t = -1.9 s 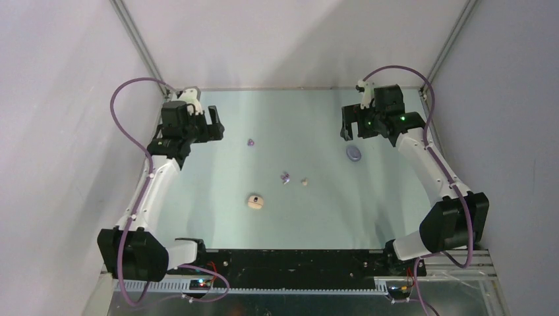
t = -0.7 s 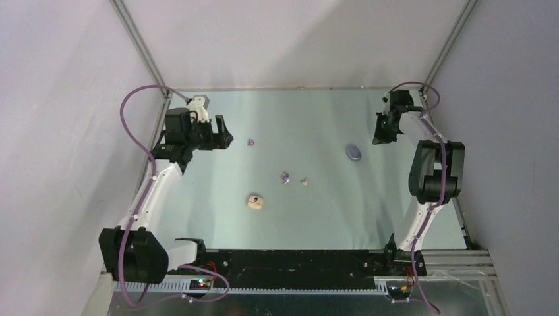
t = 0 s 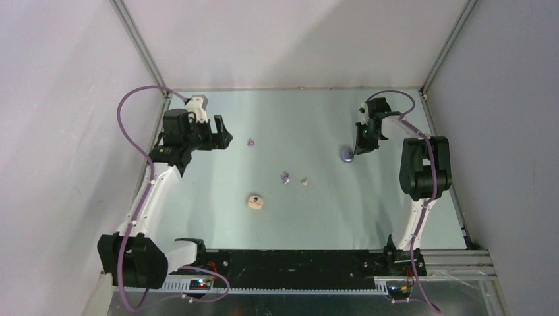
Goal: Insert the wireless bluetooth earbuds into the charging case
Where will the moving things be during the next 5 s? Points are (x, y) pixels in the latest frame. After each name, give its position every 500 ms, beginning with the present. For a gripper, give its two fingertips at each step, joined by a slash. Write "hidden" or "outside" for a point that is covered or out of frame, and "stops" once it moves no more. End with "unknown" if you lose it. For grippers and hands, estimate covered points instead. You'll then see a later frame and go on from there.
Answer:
purple charging case: (347, 154) (340, 153) (340, 153) (340, 153) (340, 153) (339, 154) (320, 131) (296, 115) hidden hidden hidden
robot's left gripper: (210, 136)/(231, 136) (211, 139)/(231, 139) (212, 138)/(232, 139) (217, 140)/(236, 142) (218, 141)/(237, 143) (218, 141)/(237, 144) (237, 122)/(254, 126) (269, 104)/(282, 112) (274, 102)/(284, 110) (283, 105)/(289, 110) (286, 109)/(287, 110)
robot's right gripper: (355, 153)/(357, 153) (342, 158)/(346, 159) (336, 137)/(344, 132) (341, 159)/(342, 147) (345, 161)/(344, 148) (344, 162)/(343, 151) (326, 142)/(327, 130) (294, 119)/(297, 105) (290, 114)/(294, 100) (287, 112)/(291, 97) (284, 122)/(291, 97)

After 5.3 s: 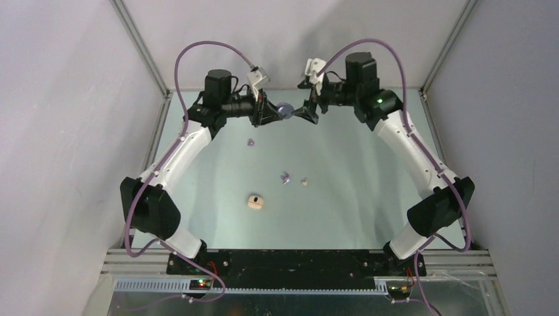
purple charging case: (284, 111) (279, 117) (278, 120) (278, 122) (278, 120) (278, 119) (277, 120) (276, 119) (274, 118) (252, 117) (241, 122)
robot's left gripper: (281, 113)/(283, 115) (275, 118)/(276, 122) (276, 120)/(276, 124) (276, 120)/(278, 129) (276, 118)/(278, 127) (276, 119)/(278, 125) (275, 121)/(277, 127) (274, 120)/(275, 127) (270, 122)/(272, 127) (249, 119)/(253, 122) (239, 129)/(244, 131)
robot's right gripper: (291, 113)/(296, 88) (287, 135)/(288, 118) (281, 129)/(282, 118) (282, 128)/(283, 121) (282, 127)/(283, 119) (282, 130)/(283, 117) (282, 128)/(285, 114) (286, 112)/(291, 101) (295, 111)/(300, 99) (295, 146)/(297, 143) (292, 168)/(295, 166)

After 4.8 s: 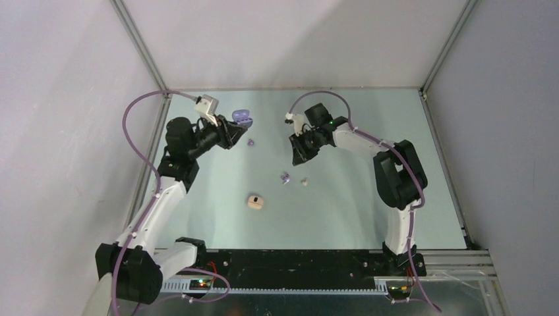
purple charging case: (242, 119) (239, 130) (237, 131) (232, 133) (231, 134) (229, 134) (229, 134) (246, 136) (266, 145) (272, 156) (272, 159)
purple earbud: (285, 175) (285, 175) (285, 175) (285, 175) hidden hidden (285, 175) (289, 136) (281, 148) (280, 156) (280, 159)
robot's left gripper: (241, 125)/(246, 127) (238, 136)/(243, 137) (236, 136)/(240, 138) (231, 140)/(236, 141) (230, 141)/(235, 142) (228, 140)/(233, 141) (229, 140)/(233, 142) (244, 142)/(247, 145) (264, 148)/(264, 153) (271, 157)/(269, 163) (270, 161)/(268, 167)
robot's right gripper: (293, 164)/(296, 162) (293, 175)/(294, 170) (292, 176)/(290, 171) (289, 177)/(286, 172) (288, 180)/(285, 175) (288, 181)/(286, 177) (286, 173)/(286, 173) (291, 137)/(291, 137) (286, 149)/(286, 149) (280, 155)/(280, 155) (280, 157)/(280, 157)

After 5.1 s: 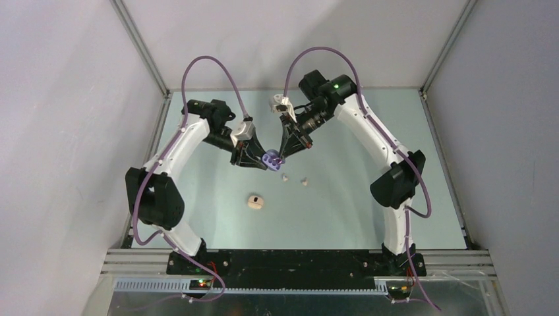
purple charging case: (272, 160) (272, 159) (273, 157) (273, 156) (273, 156) (273, 153) (276, 137) (266, 105) (248, 102) (225, 122) (214, 124)
purple earbud: (280, 160) (280, 160) (279, 160) (279, 160) (278, 160) (277, 158) (279, 143) (270, 111) (253, 107) (230, 127) (220, 128)
robot's left gripper: (270, 161)/(268, 167) (271, 160)/(269, 166) (271, 160)/(269, 165) (272, 159)/(270, 164) (272, 159)/(269, 164) (271, 157)/(269, 162) (271, 150)/(269, 155) (269, 101)/(270, 106) (250, 112)/(252, 115) (225, 128)/(229, 131) (214, 130)/(219, 132)
robot's right gripper: (280, 157)/(280, 157) (280, 159)/(280, 159) (280, 160)/(280, 160) (280, 160)/(280, 160) (280, 161)/(280, 161) (279, 160)/(279, 160) (285, 140)/(284, 131) (312, 105)/(319, 94) (298, 131)/(302, 125) (263, 136)/(265, 132) (249, 141)/(256, 135)

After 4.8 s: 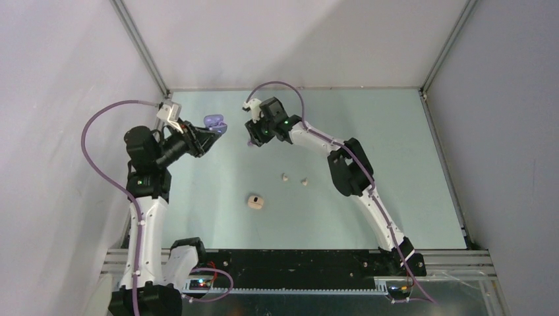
purple charging case: (215, 124) (211, 124) (207, 125) (208, 129) (207, 130) (205, 131) (204, 132) (201, 134) (199, 131) (208, 126) (237, 121)
purple earbud: (221, 128) (218, 127) (214, 128) (214, 133) (213, 133) (212, 134) (210, 136) (208, 137) (205, 134) (215, 130) (242, 125)
purple earbud: (251, 141) (251, 141) (251, 141) (251, 141) (251, 141) hidden hidden hidden hidden (308, 143) (329, 160)
robot's left gripper: (215, 130)/(219, 132) (211, 130)/(216, 132) (208, 131)/(213, 132) (208, 135)/(213, 137) (207, 136)/(211, 137) (205, 136)/(210, 138) (204, 139)/(209, 140) (201, 139)/(206, 141) (199, 138)/(205, 139) (203, 131)/(208, 133) (239, 125)/(243, 128)
robot's right gripper: (252, 142)/(258, 136) (244, 138)/(252, 131) (247, 141)/(256, 139) (241, 143)/(249, 142) (243, 142)/(250, 138) (249, 145)/(251, 138) (246, 148)/(247, 141) (251, 148)/(251, 142) (256, 147)/(256, 147) (287, 138)/(287, 138) (331, 161)/(331, 161)

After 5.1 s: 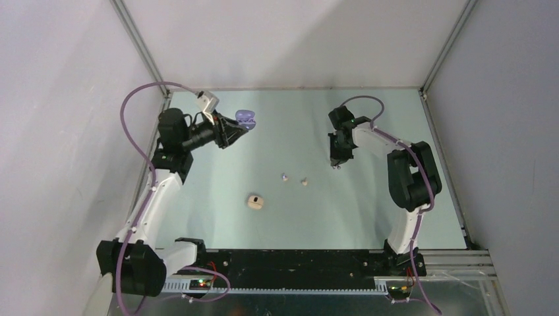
purple charging case: (245, 120) (254, 123) (254, 123) (254, 128) (254, 128) (254, 128) (257, 128) (269, 121) (283, 111) (286, 103) (283, 96)
purple earbud: (251, 124) (259, 127) (259, 127) (259, 133) (258, 134) (258, 134) (261, 133) (274, 126) (288, 116) (292, 107) (287, 100)
purple earbud: (336, 166) (331, 168) (331, 168) (331, 168) (331, 169) (332, 174) (332, 169) (326, 142) (317, 110) (299, 95) (286, 91)
robot's left gripper: (244, 125)/(248, 128) (253, 128)/(256, 132) (253, 128)/(256, 132) (252, 133)/(255, 137) (252, 134)/(255, 137) (252, 133)/(255, 136) (253, 132)/(256, 136) (267, 133)/(269, 136) (288, 119)/(291, 123) (285, 108)/(289, 111) (283, 101)/(287, 104)
robot's right gripper: (334, 164)/(334, 164) (333, 164)/(338, 165) (333, 151)/(337, 151) (335, 162)/(338, 160) (330, 168)/(332, 165) (331, 171)/(332, 169) (332, 173)/(332, 173) (339, 137)/(339, 137) (321, 95)/(321, 95) (305, 90)/(305, 90) (291, 86)/(291, 86)

